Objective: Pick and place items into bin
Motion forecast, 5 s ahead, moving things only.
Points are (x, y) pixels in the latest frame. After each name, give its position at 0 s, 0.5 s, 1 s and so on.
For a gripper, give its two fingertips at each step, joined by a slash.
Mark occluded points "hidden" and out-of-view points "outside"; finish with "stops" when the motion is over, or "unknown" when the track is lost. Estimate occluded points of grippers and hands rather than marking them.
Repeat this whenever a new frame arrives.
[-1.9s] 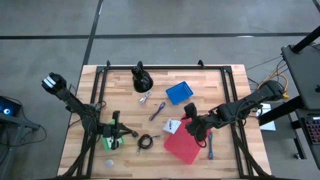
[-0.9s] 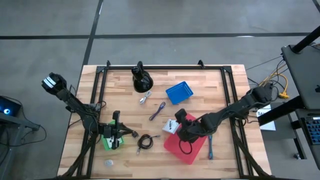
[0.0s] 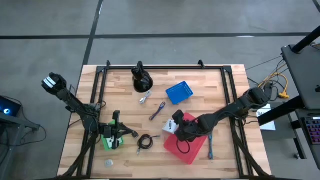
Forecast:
white flat product box: (172, 127) (172, 127) (172, 127) (171, 126) (169, 126) (167, 125) (165, 123) (164, 124) (161, 132) (158, 133) (154, 132)
robot's left gripper: (133, 132)/(133, 132) (133, 132)/(133, 132) (133, 132)/(133, 132) (133, 132)/(133, 132) (133, 132)/(133, 132) (133, 132)/(133, 132) (135, 135)/(135, 135) (137, 134)/(136, 138) stops
robot's right gripper: (178, 127)/(174, 122) (177, 128)/(174, 122) (177, 129)/(174, 122) (177, 127)/(175, 124) (176, 126)/(176, 125) (174, 123)/(173, 122) (171, 124)/(171, 123) (170, 122)/(170, 122) (169, 130)/(169, 129) (167, 132)/(166, 131) (160, 132)/(160, 131)

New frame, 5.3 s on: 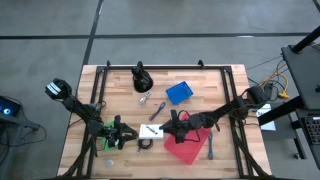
white flat product box: (151, 132) (149, 132) (146, 132) (144, 131) (143, 130) (142, 130) (142, 130) (143, 130) (143, 130) (143, 127) (142, 124)
robot's left gripper: (136, 133)/(136, 138) (136, 133)/(136, 138) (136, 133)/(136, 138) (136, 132)/(137, 137) (137, 131)/(137, 137) (137, 130)/(138, 135) (137, 132)/(137, 133) (137, 132)/(138, 133) (137, 132)/(138, 133) (138, 130)/(138, 132) (142, 125)/(142, 126)
robot's right gripper: (159, 130)/(159, 129) (158, 132)/(158, 131) (157, 128)/(156, 127) (151, 127)/(151, 127) (151, 127)/(151, 126) (150, 127)/(150, 126) (150, 127)/(150, 126) (150, 127)/(150, 125) (152, 120)/(152, 117) (159, 108)/(159, 106) (166, 101)/(166, 100)

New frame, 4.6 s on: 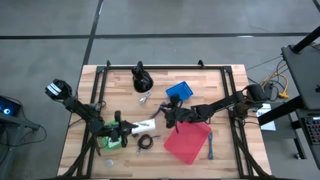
white flat product box: (143, 127) (142, 123) (139, 122) (124, 132) (113, 133) stops
robot's left gripper: (138, 127)/(139, 129) (142, 125)/(143, 127) (134, 124)/(134, 125) (121, 131)/(121, 132) (111, 133)/(111, 134) (110, 135)/(110, 137) (111, 138)/(111, 139) (112, 139)/(113, 141) (110, 133)/(111, 136) (106, 128)/(108, 133) (103, 126)/(105, 131)
robot's right gripper: (160, 108)/(160, 106) (167, 101)/(168, 99) (169, 100)/(169, 98) stops

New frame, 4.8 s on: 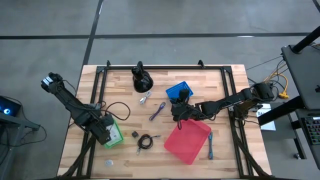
robot's left gripper: (105, 128)/(107, 133) (100, 124)/(102, 128) (110, 119)/(113, 124) (128, 115)/(129, 121) (130, 109)/(134, 114) (133, 121)/(136, 126) (135, 134)/(137, 139) (135, 138)/(135, 143) (131, 135)/(132, 141) (115, 153)/(119, 157) (111, 163)/(116, 166)

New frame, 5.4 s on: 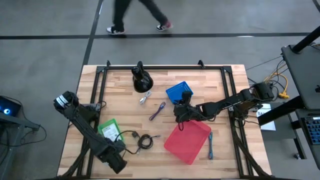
small white charger cube: (109, 163) hidden hidden hidden hidden hidden hidden hidden (119, 159) (135, 145) (141, 133)
robot's left gripper: (110, 160)/(113, 163) (110, 160)/(113, 164) (108, 157)/(112, 165) (107, 159)/(111, 167) (106, 160)/(110, 168) (106, 161)/(110, 168) (106, 161)/(109, 167) (107, 162)/(108, 167) (119, 158)/(120, 163) (136, 143)/(136, 148) (144, 129)/(144, 134)
robot's right gripper: (173, 102)/(174, 100) (174, 102)/(174, 100) (174, 102)/(174, 100) (174, 102)/(174, 100) (174, 102)/(174, 100) (174, 102)/(174, 101) (174, 102)/(174, 100) (174, 102)/(174, 100) (174, 102)/(174, 101) (174, 102)/(174, 101) (168, 110)/(168, 109)

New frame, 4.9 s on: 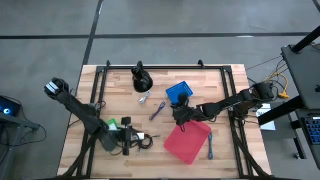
small white charger cube: (141, 136) (141, 123) (143, 123) (145, 123) (147, 123) (149, 120) (151, 120) stops
robot's left gripper: (143, 133)/(143, 139) (143, 120)/(143, 126) (142, 120)/(142, 125) (145, 121)/(145, 126) (151, 120)/(151, 125) (152, 117)/(153, 123) (155, 117)/(155, 123) (155, 118)/(155, 123) (155, 121)/(155, 127) (155, 121)/(155, 127) (156, 119)/(156, 124)
robot's right gripper: (171, 106)/(171, 104) (160, 119)/(159, 118) (159, 124)/(158, 122) (157, 126)/(156, 124) (154, 120)/(153, 119) stops

